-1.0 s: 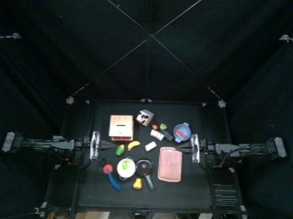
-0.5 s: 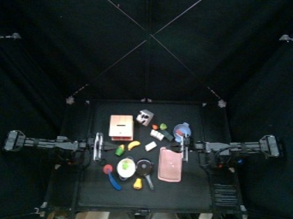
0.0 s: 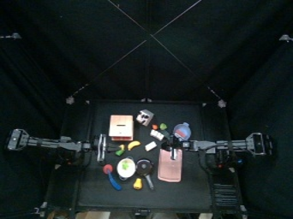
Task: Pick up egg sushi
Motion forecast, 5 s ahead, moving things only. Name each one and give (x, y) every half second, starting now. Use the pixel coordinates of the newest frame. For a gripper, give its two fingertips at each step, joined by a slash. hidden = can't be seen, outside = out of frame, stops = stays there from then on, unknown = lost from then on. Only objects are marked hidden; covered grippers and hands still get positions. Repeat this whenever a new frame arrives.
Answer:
robot's right gripper: (159, 147)/(159, 147) (154, 149)/(155, 143) (153, 150)/(154, 140) (151, 149)/(151, 139) (151, 150)/(150, 140) stops

